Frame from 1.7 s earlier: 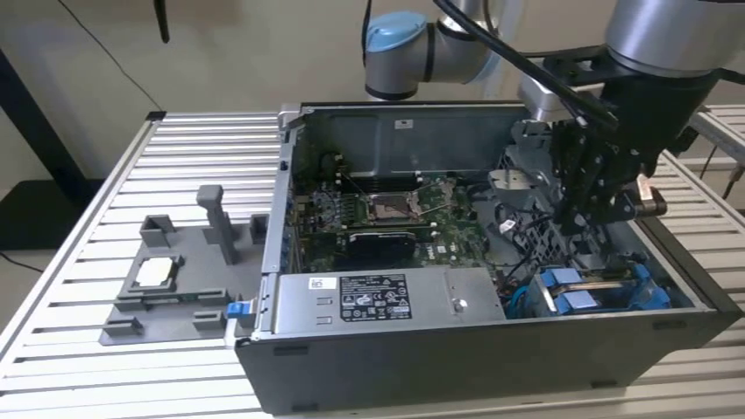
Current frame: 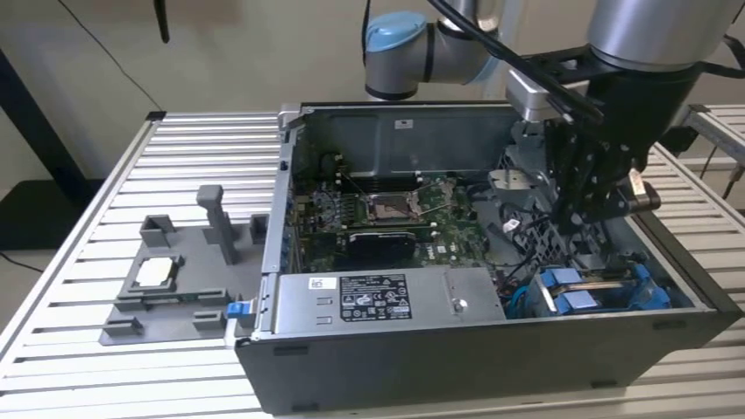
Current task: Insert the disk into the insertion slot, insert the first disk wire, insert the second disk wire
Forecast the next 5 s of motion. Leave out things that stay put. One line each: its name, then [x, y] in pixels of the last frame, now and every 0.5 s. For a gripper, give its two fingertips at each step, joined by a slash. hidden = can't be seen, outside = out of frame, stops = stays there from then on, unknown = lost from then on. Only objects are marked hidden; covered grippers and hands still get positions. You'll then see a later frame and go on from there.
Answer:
gripper: [558, 222]/[565, 231] [559, 225]/[566, 234] [563, 228]/[566, 232] [564, 228]/[567, 232] [568, 234]/[571, 237] [572, 239]/[575, 243] [571, 241]/[579, 251] [571, 243]/[579, 253] [574, 237]/[582, 246] [572, 234]/[582, 246] [568, 226]/[580, 241]

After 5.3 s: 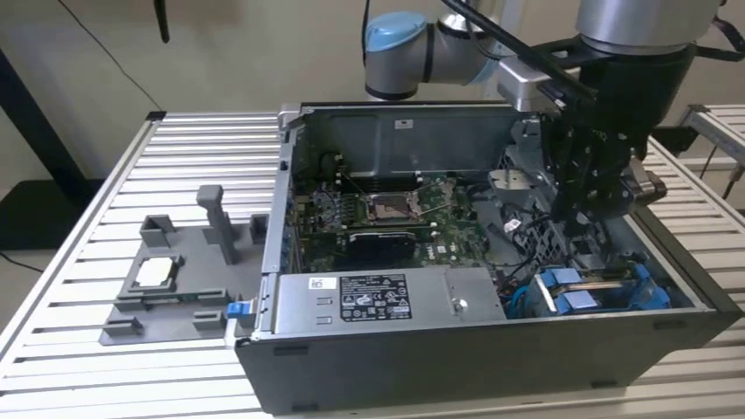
gripper: [560, 219]/[572, 233] [556, 213]/[567, 226] [556, 216]/[568, 230] [557, 219]/[569, 233] [559, 222]/[570, 236] [561, 227]/[567, 234] [565, 231]/[568, 235] [572, 238]/[575, 242] [574, 237]/[577, 242] [574, 241]/[577, 245] [576, 248]/[580, 253]

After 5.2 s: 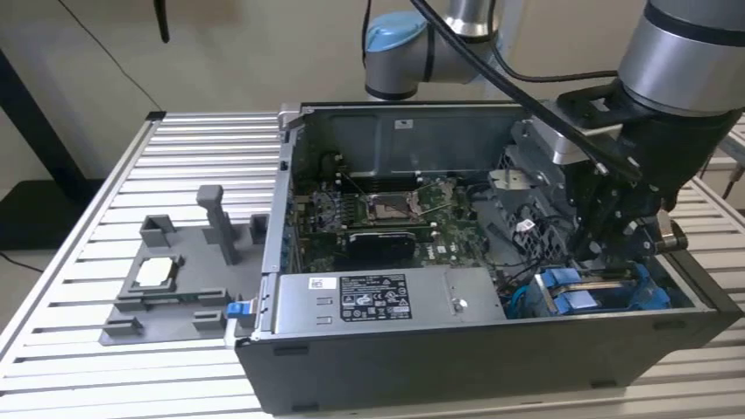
gripper: [578, 250]/[581, 255] [585, 252]/[588, 257] [587, 253]/[591, 258] [582, 254]/[585, 259] [583, 256]/[587, 261] [587, 257]/[590, 262] [590, 258]/[593, 263] [592, 260]/[595, 265] stops

